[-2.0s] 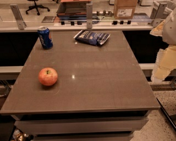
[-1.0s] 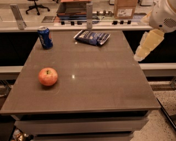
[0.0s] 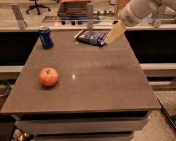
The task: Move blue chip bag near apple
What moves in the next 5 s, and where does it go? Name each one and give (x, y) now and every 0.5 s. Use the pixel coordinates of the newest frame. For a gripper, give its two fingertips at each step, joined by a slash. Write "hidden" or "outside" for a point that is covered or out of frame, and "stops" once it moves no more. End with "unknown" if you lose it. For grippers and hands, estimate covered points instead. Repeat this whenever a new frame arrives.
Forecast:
robot gripper: (106, 42)/(119, 17) (99, 42)/(112, 20) (93, 42)/(104, 23) (89, 44)/(99, 26) (89, 44)/(99, 26) (91, 44)/(100, 28) (92, 45)/(98, 32) (92, 44)/(98, 33) (92, 43)/(97, 33) (93, 42)/(97, 34) (94, 41)/(97, 35)

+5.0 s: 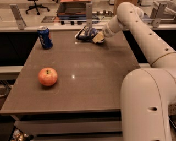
blue chip bag: (90, 35) (90, 34) (90, 34) (92, 30) (94, 27) (96, 26) (98, 28) (95, 32) (90, 41) (85, 54) (80, 67)
robot gripper: (94, 41)/(97, 35) (94, 41)/(97, 35) (94, 41)/(97, 35) (96, 36)/(99, 30) (98, 33)/(101, 28) (100, 33)/(103, 27) (103, 35)/(105, 29) (101, 39)/(104, 33) (98, 50)/(100, 42) (93, 63)/(96, 55) (89, 76)/(92, 68)

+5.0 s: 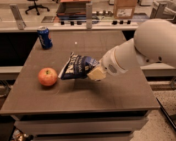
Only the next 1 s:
robot gripper: (89, 76)/(92, 68) (88, 76)/(92, 66) (86, 78)/(95, 62)

